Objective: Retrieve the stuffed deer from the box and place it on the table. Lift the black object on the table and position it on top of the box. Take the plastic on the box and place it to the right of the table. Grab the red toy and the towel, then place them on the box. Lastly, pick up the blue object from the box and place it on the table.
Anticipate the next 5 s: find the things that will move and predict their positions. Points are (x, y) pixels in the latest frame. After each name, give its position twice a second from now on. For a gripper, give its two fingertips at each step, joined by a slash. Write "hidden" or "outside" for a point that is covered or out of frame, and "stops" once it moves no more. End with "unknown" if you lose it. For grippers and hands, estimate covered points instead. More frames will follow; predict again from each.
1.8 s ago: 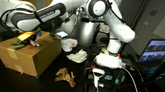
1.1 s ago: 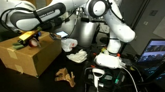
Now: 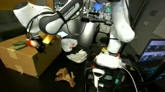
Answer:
white towel: (78, 57) (78, 57) (78, 57) (78, 57) (78, 57) (77, 57) (76, 57) (76, 57) (73, 51) (68, 42) (62, 33)
gripper: (50, 45)/(45, 52) (64, 52)/(60, 58) (77, 53)/(73, 58) (78, 53)/(75, 57) (81, 56)/(77, 60) (80, 57)/(77, 60) (77, 58)/(76, 59) (77, 58)/(77, 59) (78, 52)/(77, 53) (73, 40)/(73, 41) (64, 30)/(63, 30)

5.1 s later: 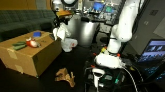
white towel: (62, 32) (53, 29) (45, 27) (37, 26) (37, 27) (41, 28) (40, 28) (27, 27) (17, 31) (15, 36) (16, 38)
gripper: (62, 29)/(62, 29) (52, 24)/(51, 24) (45, 23)/(44, 23) (37, 22)/(35, 23) (37, 24)/(36, 25) (43, 24)/(42, 25) (41, 25)/(40, 25) (28, 23)/(27, 23) (17, 28)/(16, 28) (18, 29)/(13, 30) (26, 25)/(17, 27)

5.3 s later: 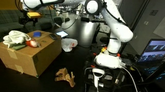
gripper: (34, 26)/(25, 28) (45, 28)/(37, 30) (48, 28)/(40, 30) (45, 27)/(37, 29) (42, 30)/(34, 33) (39, 30)/(31, 32) (42, 34)/(34, 36) (44, 34)/(37, 36) (43, 34)/(36, 35) (43, 34)/(35, 36) (41, 33)/(33, 35)

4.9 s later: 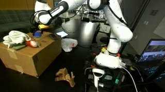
blue sponge: (37, 34) (37, 34) (37, 34) (37, 34) (37, 34) (37, 34) (38, 34) (38, 34) (39, 30) (40, 27) (46, 30)
gripper: (41, 33)/(34, 35) (40, 34)/(33, 36) (42, 34)/(34, 35) (41, 34)/(33, 35) (41, 33)/(32, 35) (41, 34)/(33, 35) (42, 35)/(36, 36) (42, 35)/(37, 36) (42, 31)/(38, 31) (44, 28)/(40, 29) (50, 31)/(47, 32)

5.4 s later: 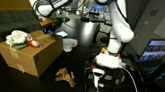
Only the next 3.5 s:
blue sponge: (50, 32) (60, 38) (71, 44) (80, 49) (76, 47) (73, 49) (74, 53) (76, 56)
gripper: (52, 34)/(51, 35) (56, 40)/(55, 40) (70, 49)/(69, 49) (82, 53)/(81, 53) (77, 50)/(76, 50) (74, 53)/(73, 53) (76, 54)/(75, 54) (79, 52)/(74, 54)

